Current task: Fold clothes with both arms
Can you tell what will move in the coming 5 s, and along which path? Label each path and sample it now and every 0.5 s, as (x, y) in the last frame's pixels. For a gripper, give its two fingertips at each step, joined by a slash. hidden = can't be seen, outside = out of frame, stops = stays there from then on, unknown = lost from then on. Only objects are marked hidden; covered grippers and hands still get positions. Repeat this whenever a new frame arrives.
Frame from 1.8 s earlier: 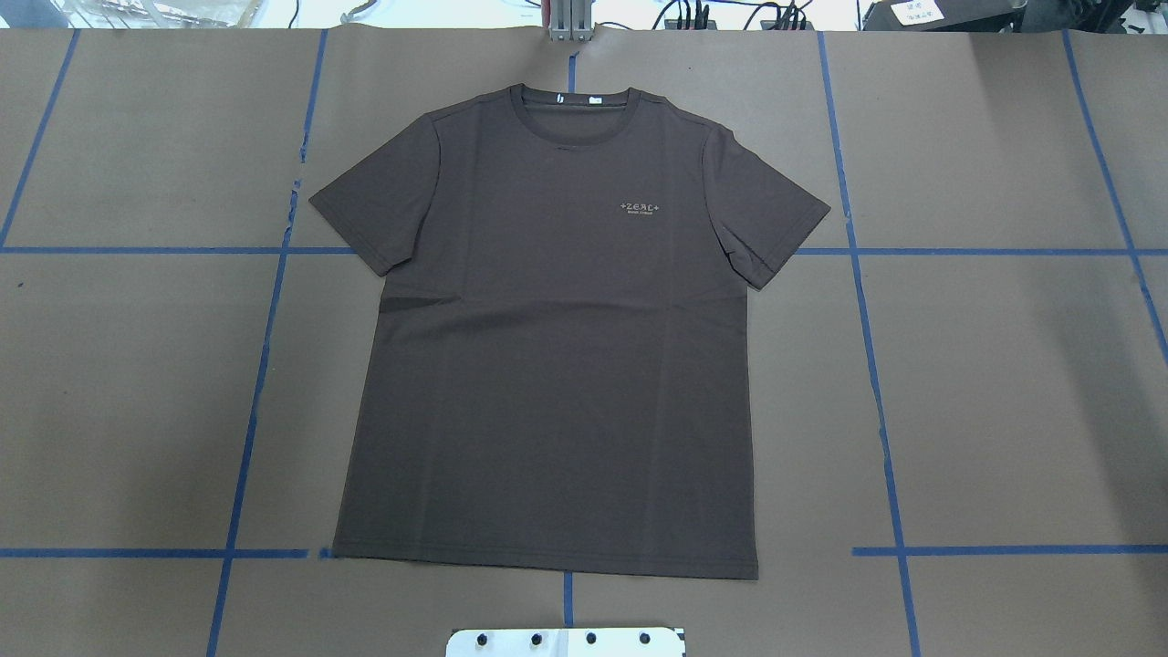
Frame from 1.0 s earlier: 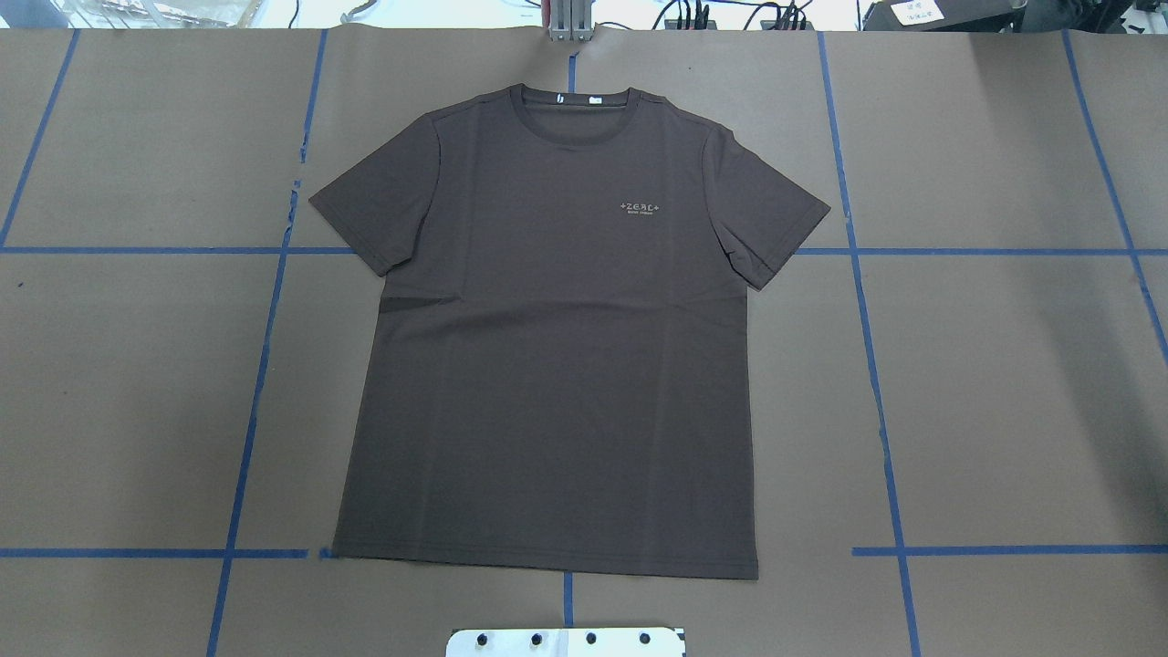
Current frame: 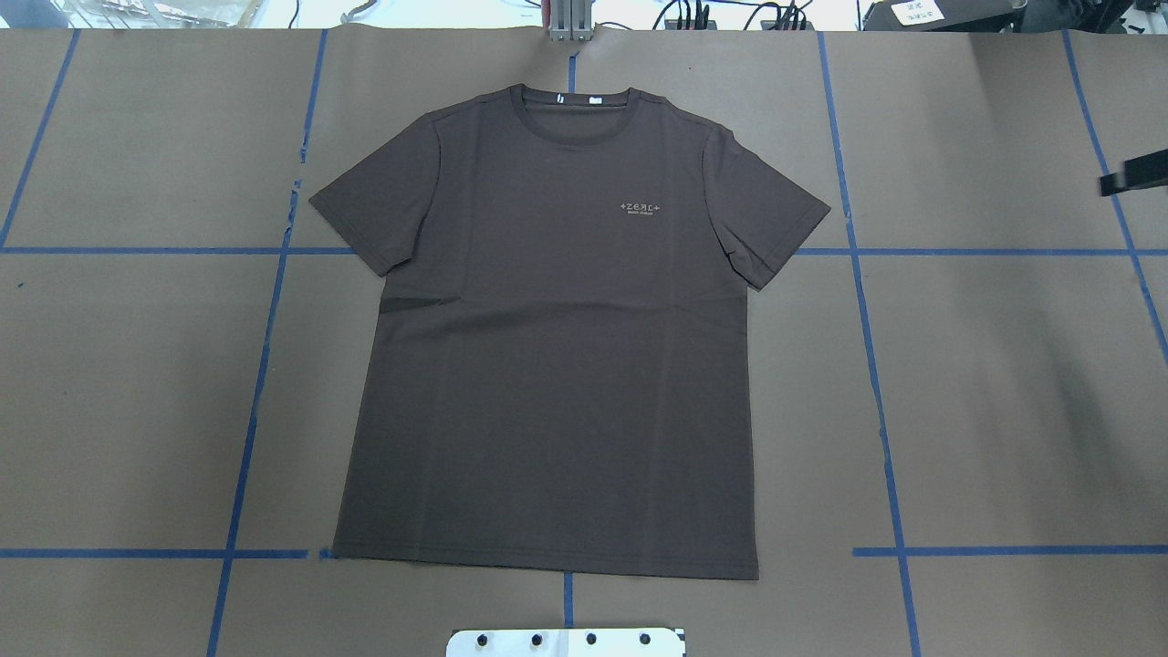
robot's right gripper: (1110, 187)/outside (890, 176)/(941, 181) (817, 182)/(852, 185) (809, 190)/(839, 192) (809, 196)/(839, 198) (808, 204)/(837, 205) (806, 210)/(835, 211) (810, 207)/(822, 208) (793, 192)/(794, 192) (727, 170)/(729, 170) (672, 193)/(674, 193)

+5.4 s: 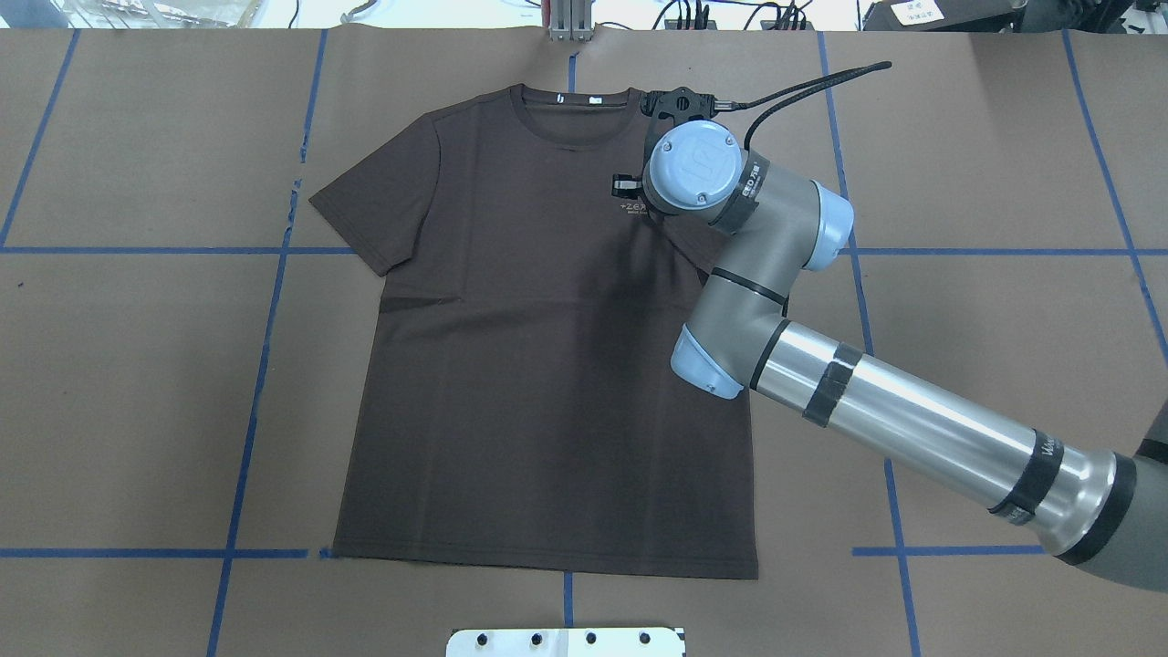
robot's left gripper: outside outside outside outside/(54, 61) (171, 93)/(220, 92) (258, 145)/(301, 139) (279, 167)/(323, 167) (288, 177)/(331, 178) (302, 193)/(344, 195) (304, 198)/(345, 200) (313, 199)/(342, 201)
robot's right gripper: (653, 194)/(660, 195) (612, 142)/(675, 147) (719, 52)/(789, 56) (923, 39)/(990, 34) (977, 50)/(1043, 42) (983, 55)/(1050, 48) (984, 55)/(1051, 48) (987, 61)/(1054, 53) stops

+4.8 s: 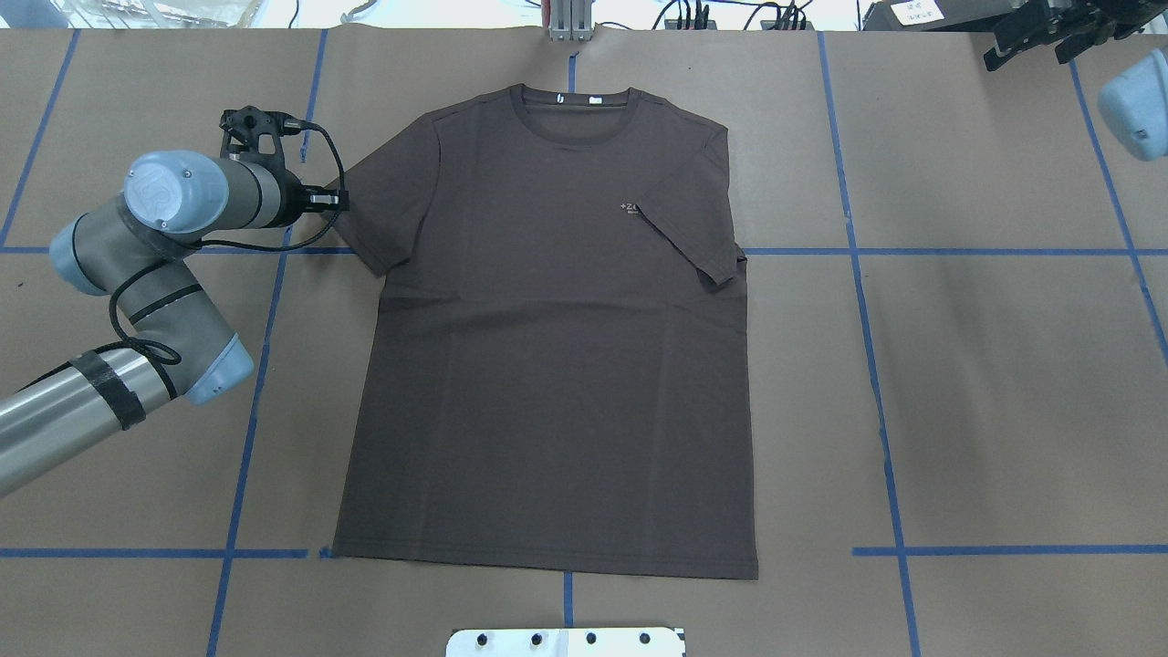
robot's left gripper: (307, 199)/(346, 202) (331, 199)/(333, 199) (365, 190)/(367, 190) (433, 200)/(435, 200) (439, 197)/(465, 195) (422, 202)/(488, 200) (411, 277)/(480, 276) (379, 411)/(448, 408) (339, 488)/(397, 484) (328, 514)/(378, 511) (333, 527)/(376, 525)
robot's right gripper: (989, 64)/(1055, 56) (989, 64)/(1056, 57) (990, 65)/(1056, 57) (991, 66)/(1057, 58) (991, 65)/(1058, 58) (971, 91)/(1041, 90) (828, 230)/(903, 243) (775, 431)/(851, 452) (758, 500)/(831, 521) stops

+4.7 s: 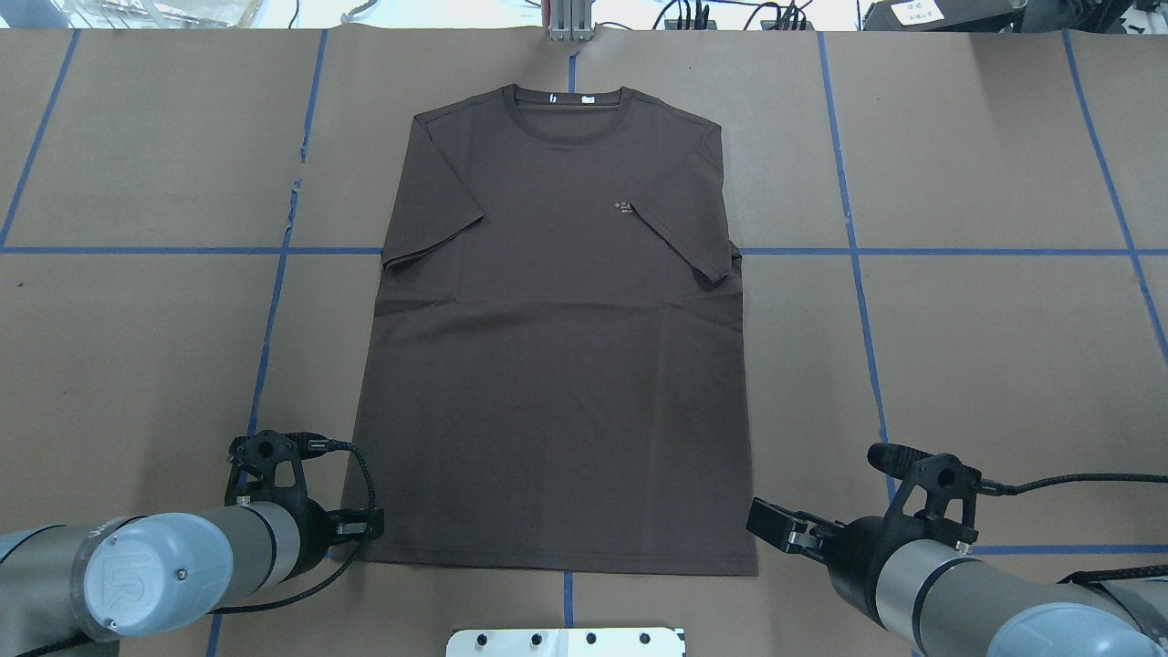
robot's left gripper: (330, 519)/(377, 517) (328, 529)/(372, 527) (327, 538)/(368, 537) (328, 544)/(368, 543) (331, 548)/(367, 547) (347, 548)/(353, 548) (356, 547)/(357, 547) stops
robot's right gripper: (755, 507)/(829, 529) (755, 507)/(829, 528) (755, 507)/(829, 528) (756, 506)/(830, 527) (758, 506)/(832, 527) (758, 506)/(832, 527) (757, 509)/(831, 528) (748, 516)/(805, 532) (728, 534)/(778, 546) (732, 551)/(774, 560) (728, 556)/(768, 564)

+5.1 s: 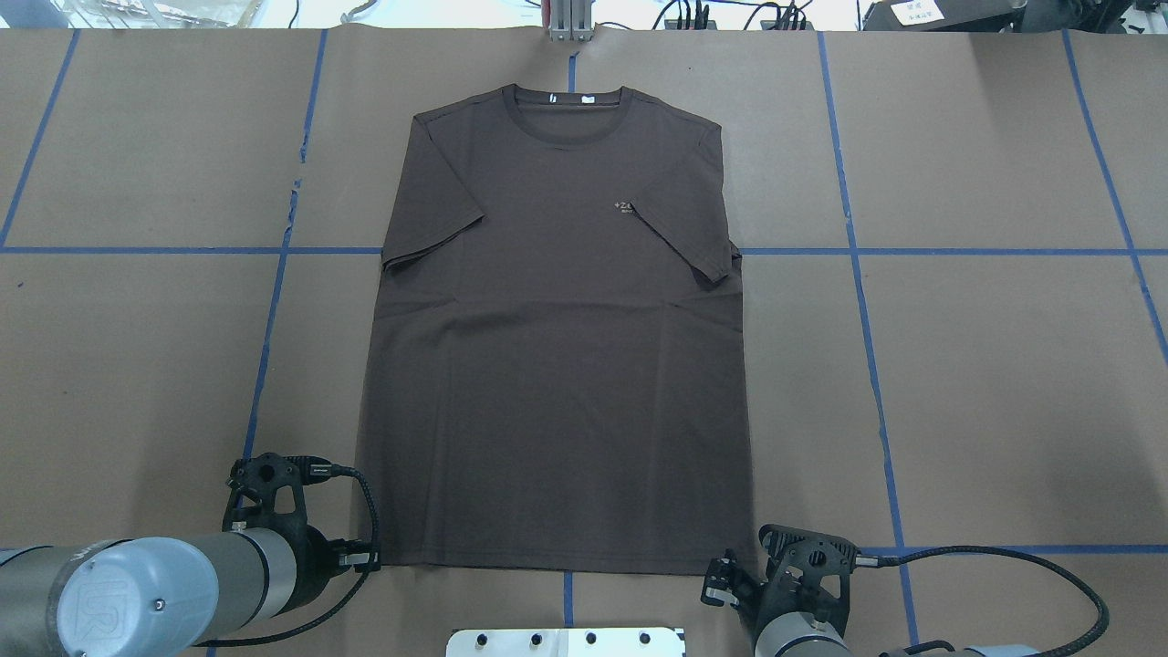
dark grey T-shirt: (560, 338) (560, 338) (560, 338) (560, 338) (560, 338) (560, 338) (560, 338) (559, 340) (551, 358) (543, 376) (540, 364)
robot's left gripper: (362, 548)/(363, 548) (363, 548)/(364, 548) (364, 548)/(365, 548) (365, 549)/(366, 548) (364, 549)/(366, 549) (364, 549)/(365, 549) (365, 549)/(366, 549) (368, 565)/(369, 565) (321, 637)/(322, 637) (307, 564)/(308, 564) (295, 388)/(296, 388)
robot's right gripper: (728, 557)/(767, 564) (729, 557)/(767, 565) (735, 556)/(754, 560) (745, 554)/(745, 554) (728, 550)/(768, 558) (728, 551)/(768, 559) (738, 554)/(740, 554) (738, 538)/(741, 539) (798, 575)/(801, 575) (782, 514)/(785, 515) (772, 368)/(775, 369)

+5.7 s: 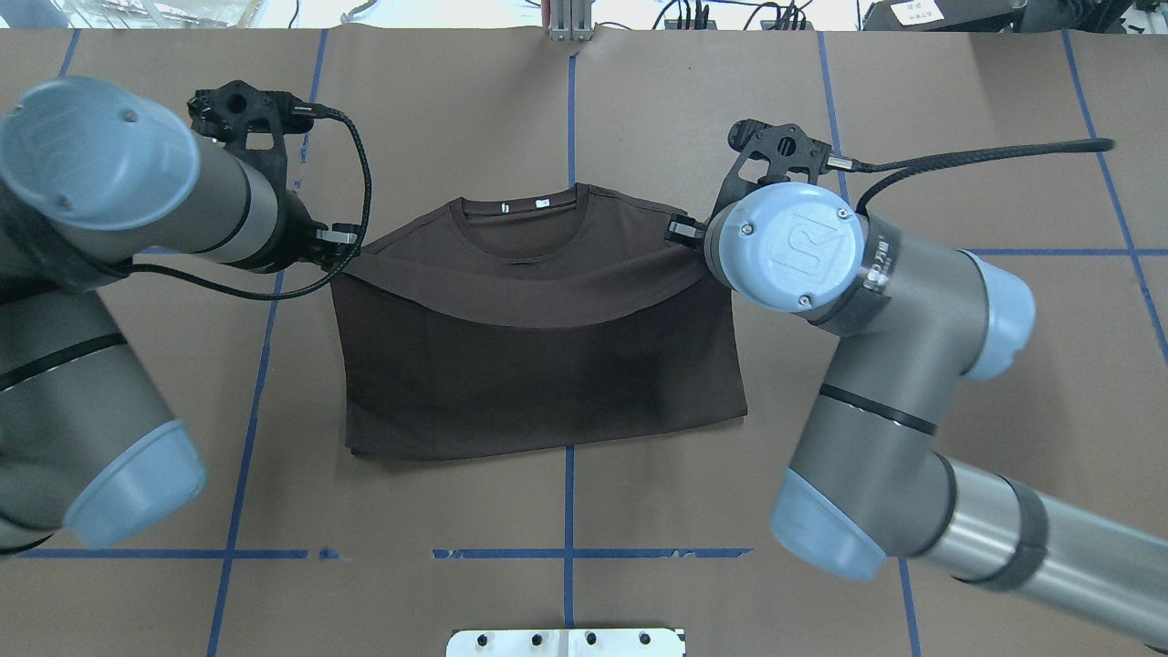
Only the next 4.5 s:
robot's left gripper: (327, 256)/(328, 256) (337, 228)/(338, 228) (339, 234)/(340, 234) (335, 231)/(365, 233) (307, 247)/(373, 256) (309, 357)/(360, 356) (343, 409)/(376, 407) (351, 428)/(383, 426) (364, 437)/(380, 436) (361, 420)/(363, 420)
robot's right gripper: (716, 246)/(719, 246) (699, 210)/(701, 210) (705, 215)/(707, 215) (695, 214)/(714, 219) (693, 190)/(757, 198) (703, 186)/(771, 193) stops

